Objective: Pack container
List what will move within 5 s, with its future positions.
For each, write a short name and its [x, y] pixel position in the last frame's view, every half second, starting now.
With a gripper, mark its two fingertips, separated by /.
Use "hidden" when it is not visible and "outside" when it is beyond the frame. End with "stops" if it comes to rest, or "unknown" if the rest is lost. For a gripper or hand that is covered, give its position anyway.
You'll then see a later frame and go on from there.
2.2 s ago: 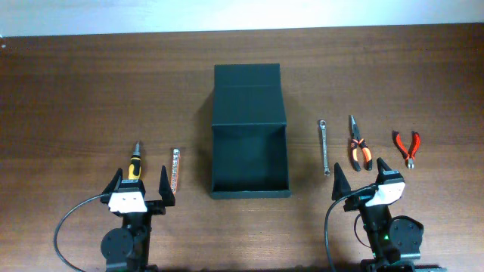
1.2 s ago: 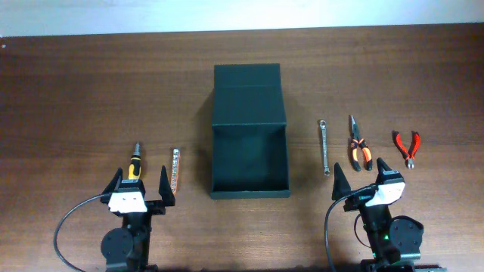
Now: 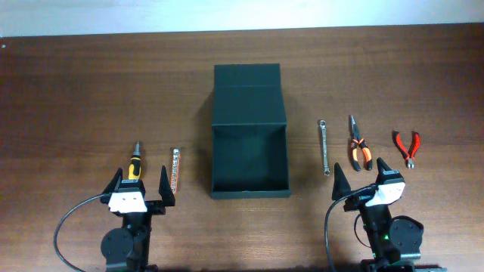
robot's right gripper: [338, 165]/[376, 160] [338, 165]/[376, 160] [330, 169]/[367, 159] [348, 153]/[388, 154] [327, 142]/[364, 147] [320, 152]/[356, 152] [309, 144]/[344, 141] [305, 147]/[339, 144] [317, 135]/[352, 136] [315, 139]/[349, 140] [314, 150]/[346, 150]

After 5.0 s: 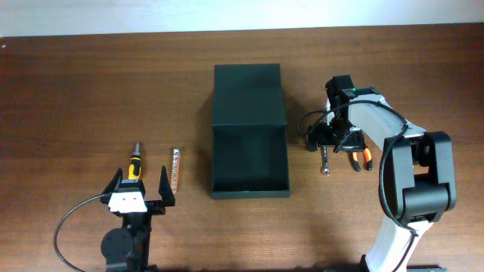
silver wrench: [324, 147] [324, 147] [324, 147] [324, 147] [324, 147] [324, 147] [324, 147] [322, 147] [327, 114] [301, 99] [271, 121]
robot's right gripper: [314, 150]/[346, 150] [313, 147]/[345, 146] [313, 145]/[345, 144] [309, 146]/[341, 145] [307, 147]/[337, 145] [317, 146]/[326, 146] [319, 146]/[324, 146] [321, 146]/[323, 146] [328, 119]/[328, 119] [303, 84]/[304, 84] [257, 126]/[257, 126]

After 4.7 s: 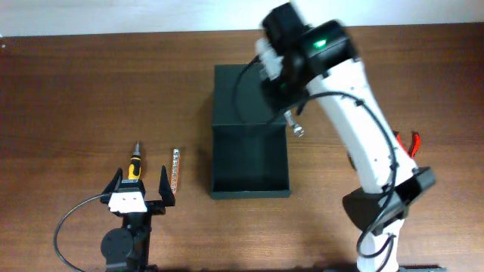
silver wrench: [282, 104] [264, 132] [254, 145] [252, 148] [253, 153] [254, 159] [255, 163] [257, 168] stops
robot's right gripper: [278, 102]/[278, 102] [258, 137]/[258, 137] [249, 142]/[249, 142] [249, 148]/[249, 148] [251, 153]/[251, 153] [251, 159]/[251, 159] [252, 163]/[253, 162] [254, 171]/[258, 167] [244, 169]/[261, 149] [289, 94]/[326, 80] [382, 96]/[422, 102]

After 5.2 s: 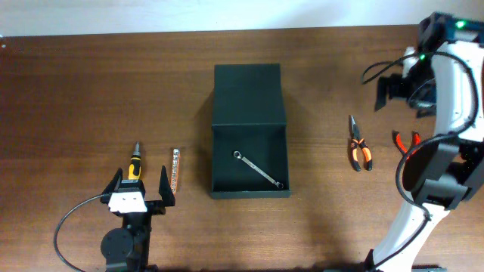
robot's right gripper: [374, 111]/[412, 116] [353, 124]/[386, 121] [403, 126]/[438, 138] [411, 131]/[445, 144] [411, 137]/[446, 143] [404, 146]/[438, 153] [404, 145]/[438, 153] [405, 143]/[440, 151] [409, 145]/[443, 156] [405, 149]/[439, 160] [412, 151]/[431, 157]

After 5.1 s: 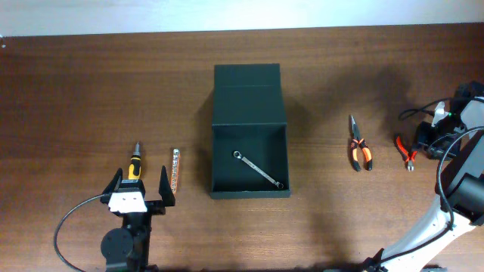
small red-handled cutting pliers: [408, 152] [414, 154] [414, 153] [407, 113] [361, 98] [292, 107] [273, 115] [266, 124] [259, 132] [255, 139] [255, 152]
robot's right gripper: [413, 151]/[430, 157] [420, 153]/[423, 154] [420, 153]/[420, 153] [427, 107]/[427, 107] [330, 87]/[330, 87] [288, 101]/[288, 101] [255, 120]/[255, 120] [255, 119]/[256, 119] [258, 128]/[258, 127] [251, 133]/[251, 132] [255, 148]/[256, 148]

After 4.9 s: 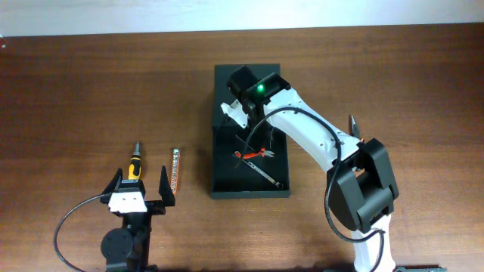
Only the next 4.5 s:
small red-handled cutting pliers: [254, 150] [257, 160] [256, 163] [259, 162] stops
robot's right gripper: [254, 145]/[254, 145] [257, 155]/[258, 155] [253, 157]/[259, 150] [242, 146]/[259, 128] [296, 73]/[336, 54] [356, 105]/[405, 101] [332, 135]/[371, 131] [327, 145]/[364, 145] stops

